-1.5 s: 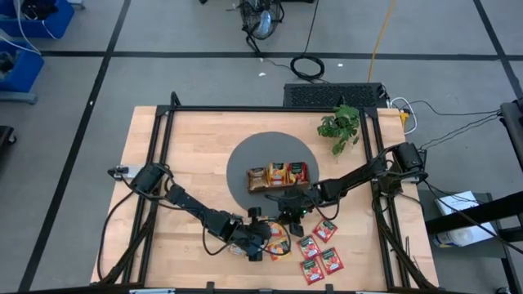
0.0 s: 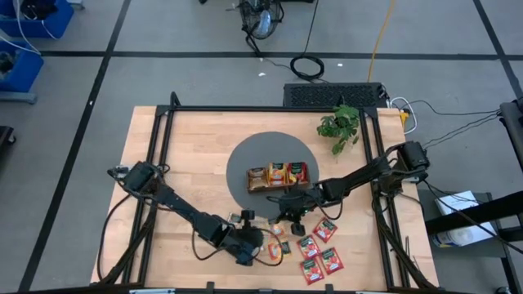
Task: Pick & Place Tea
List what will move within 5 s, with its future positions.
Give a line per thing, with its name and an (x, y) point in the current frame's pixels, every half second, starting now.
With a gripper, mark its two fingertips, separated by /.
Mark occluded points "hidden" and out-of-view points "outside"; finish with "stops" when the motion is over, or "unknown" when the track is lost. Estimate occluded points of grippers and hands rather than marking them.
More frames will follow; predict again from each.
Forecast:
yellow tea bag: (276, 228) (277, 206) (278, 185) (278, 173) (276, 175) (277, 174) (277, 174) (277, 174) hidden hidden (277, 171)
robot's left gripper: (265, 235)/(265, 237) (259, 239)/(259, 241) (258, 237)/(258, 239) (258, 234)/(257, 236) (257, 232)/(257, 234) (255, 231)/(255, 232) (254, 229)/(254, 231) (253, 229)/(253, 231) (253, 229)/(253, 231) (252, 231)/(252, 232) (245, 229)/(245, 231)
robot's right gripper: (277, 219)/(277, 219) (282, 190)/(282, 190) (282, 174)/(282, 174) (282, 176)/(282, 175) (277, 169)/(278, 163) (269, 198)/(269, 198) (259, 197)/(259, 197) (258, 177)/(258, 177) (252, 163)/(252, 163) (253, 156)/(253, 156) (265, 177)/(265, 177)

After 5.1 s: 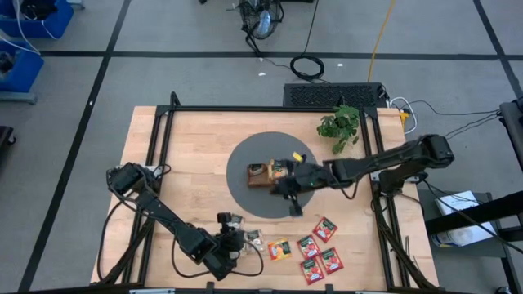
beige tea bag: (256, 241) (256, 241) (256, 241) (259, 237) (261, 235) (262, 234) (263, 234) (263, 193) hidden hidden hidden
robot's left gripper: (244, 234)/(244, 236) (254, 253)/(253, 255) (252, 252)/(252, 254) (252, 241)/(252, 243) (252, 241)/(252, 243) (254, 238)/(254, 240) (254, 239)/(254, 241) (253, 243)/(253, 245) stops
robot's right gripper: (269, 192)/(269, 192) (273, 221)/(272, 218) (263, 229)/(262, 223) (266, 231)/(264, 226) (267, 230)/(266, 225) (270, 233)/(270, 230) (270, 231)/(270, 231) (267, 201)/(267, 201) (262, 176)/(262, 176) (261, 176)/(261, 176) (258, 170)/(258, 169)

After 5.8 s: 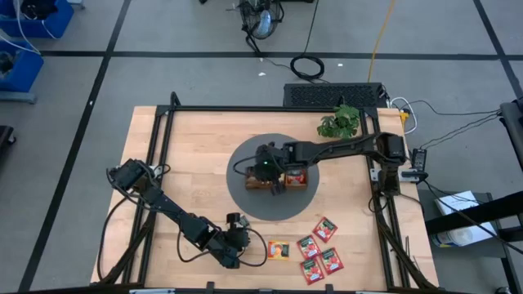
beige tea bag: hidden hidden hidden (241, 235) hidden hidden (248, 237) (250, 233) (255, 227) (258, 224) (259, 222)
robot's left gripper: (251, 240)/(251, 242) (249, 239)/(249, 241) (251, 232)/(251, 234) (253, 226)/(253, 229) (252, 214)/(256, 232) (253, 216)/(256, 232) (253, 227)/(254, 229) (253, 228)/(253, 229) (252, 228)/(252, 229) (254, 224)/(254, 225) (255, 221)/(255, 222)
robot's right gripper: (260, 174)/(260, 174) (262, 171)/(262, 171) (268, 179)/(268, 179) (268, 209)/(268, 209) (263, 215)/(263, 215) (263, 219)/(263, 219) (259, 221)/(259, 221) (261, 227)/(260, 224) (272, 225)/(270, 219) (268, 226)/(266, 220) (266, 224)/(264, 216)

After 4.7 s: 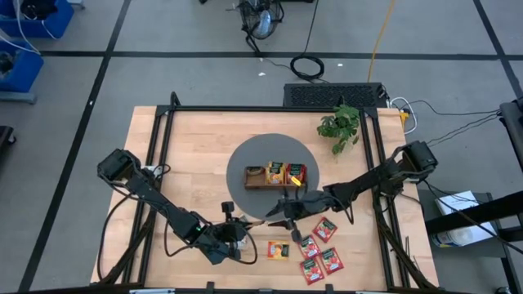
beige tea bag: (257, 224) (260, 221) (258, 212) (254, 190) (250, 172) hidden hidden hidden hidden hidden hidden
robot's left gripper: (254, 224)/(254, 225) (256, 220)/(256, 221) (254, 220)/(255, 221) (248, 216)/(250, 228) (234, 228)/(236, 244) (224, 237)/(226, 251) (224, 233)/(227, 246) stops
robot's right gripper: (266, 224)/(265, 216) (261, 225)/(259, 217) (256, 223)/(256, 222) (262, 210)/(262, 210) (263, 174)/(263, 174) (258, 174)/(258, 174) (263, 169)/(263, 169) (261, 171)/(261, 171) (257, 173)/(257, 167) (254, 166)/(254, 160) (263, 161)/(263, 155)

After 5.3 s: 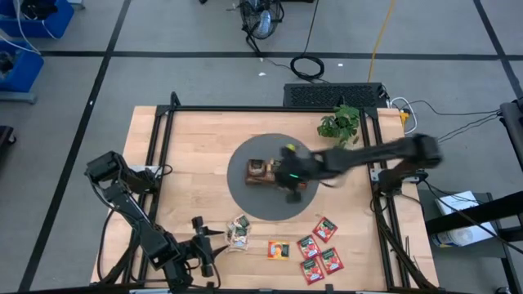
robot's left gripper: (226, 233)/(229, 246) (271, 229)/(269, 242) (278, 225)/(276, 238) (277, 233)/(273, 246) stops
robot's right gripper: (275, 177)/(274, 173) (304, 206)/(304, 206) (318, 213)/(318, 213) (320, 238)/(320, 237) (320, 241)/(320, 241) (328, 229)/(328, 229) (326, 216)/(326, 216) (318, 214)/(318, 214) (332, 233)/(332, 233) (326, 221)/(326, 221) (317, 218)/(317, 218)

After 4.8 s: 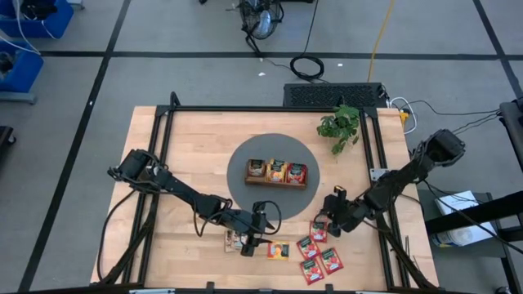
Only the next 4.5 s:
red tea bag: (318, 231) (319, 231) (309, 218) (303, 214) (303, 218) (303, 218) (303, 219) (303, 217) stops
robot's left gripper: (276, 230)/(273, 243) (277, 227)/(274, 240) (278, 225)/(276, 237) (278, 225)/(276, 237) (296, 229)/(294, 241) (298, 224)/(298, 236) (297, 224)/(297, 234) (299, 228)/(298, 228) (296, 222)/(296, 222) (294, 222)/(294, 222)
robot's right gripper: (319, 214)/(319, 214) (322, 234)/(322, 234) (313, 227)/(313, 227) (307, 219)/(307, 219) (305, 226)/(305, 226) (311, 214)/(311, 214) (311, 209)/(311, 209) (312, 209)/(312, 209) stops

